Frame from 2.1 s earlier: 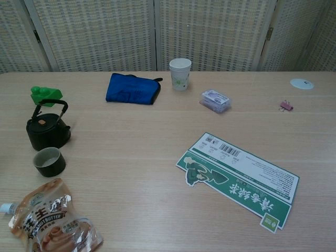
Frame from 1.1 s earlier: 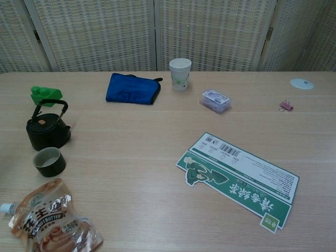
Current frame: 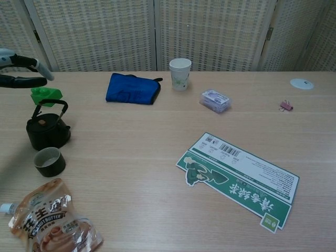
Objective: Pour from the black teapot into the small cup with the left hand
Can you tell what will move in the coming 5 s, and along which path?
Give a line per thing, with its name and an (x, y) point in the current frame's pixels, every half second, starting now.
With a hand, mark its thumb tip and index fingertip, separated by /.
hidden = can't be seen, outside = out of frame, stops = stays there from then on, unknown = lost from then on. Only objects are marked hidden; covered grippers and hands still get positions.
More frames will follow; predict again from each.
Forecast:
black teapot: (48, 129) (48, 129) (48, 129) (48, 129) (48, 129) (47, 128) (45, 131) (44, 132) (45, 132) (49, 128) (54, 122)
left robot hand: (46, 81)/(52, 79) (66, 94)/(69, 90) (67, 95)/(63, 93) (68, 94)/(58, 100) (68, 93)/(57, 103) (66, 87)/(54, 100) (47, 89)/(37, 102) (24, 128)/(45, 104) (24, 140)/(50, 108) (28, 136)/(52, 104) (32, 126)/(53, 96)

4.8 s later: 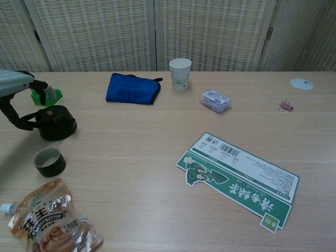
left robot hand: (33, 129)/(55, 98) (30, 123)/(51, 92) (21, 133)/(41, 106) (21, 139)/(41, 114) (24, 142)/(42, 117) (25, 145)/(43, 119) (27, 148)/(43, 122) (29, 153)/(44, 130) (27, 156)/(40, 136) (28, 159)/(33, 140) (32, 152)/(22, 136)

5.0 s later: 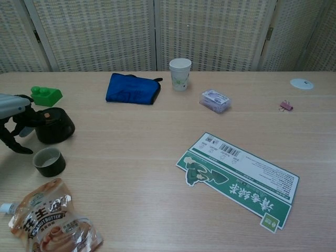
black teapot: (51, 124) (44, 128) (28, 124) (16, 116) (11, 113) (11, 116) (12, 122) (10, 128) (9, 134) (12, 135) (13, 132)
left robot hand: (32, 152)/(22, 136) (47, 119)/(15, 114) (42, 89)/(4, 99) (29, 85)/(1, 94) (20, 81)/(0, 90) (18, 82)/(0, 92) (21, 90)/(0, 98) (23, 99)/(0, 104) (25, 107)/(0, 110) (29, 111)/(0, 113) (35, 112)/(0, 113)

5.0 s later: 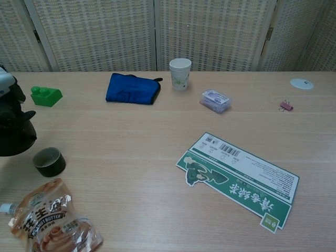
black teapot: (13, 132) (14, 128) (16, 129) (18, 128) (18, 126) (17, 124) (16, 123) (16, 124) (23, 128) (29, 124) (33, 118)
left robot hand: (35, 112)/(0, 113) (34, 114)/(2, 113) (38, 119)/(6, 119) (41, 121)/(9, 122) (41, 120)/(10, 122) (39, 120)/(9, 121) (38, 119)/(8, 120) (39, 120)/(8, 121) (42, 113)/(7, 112) (41, 95)/(4, 93) (41, 79)/(4, 86)

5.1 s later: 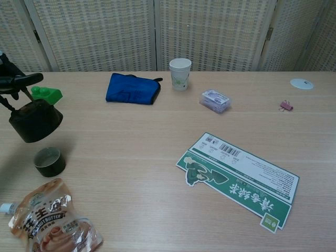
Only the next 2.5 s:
black teapot: (34, 117) (27, 118) (26, 124) (28, 129) (26, 132) (25, 135)
left robot hand: (42, 77)/(4, 87) (40, 77)/(3, 90) (45, 92)/(7, 99) (48, 102)/(12, 107) (48, 109)/(13, 111) (47, 107)/(16, 118)

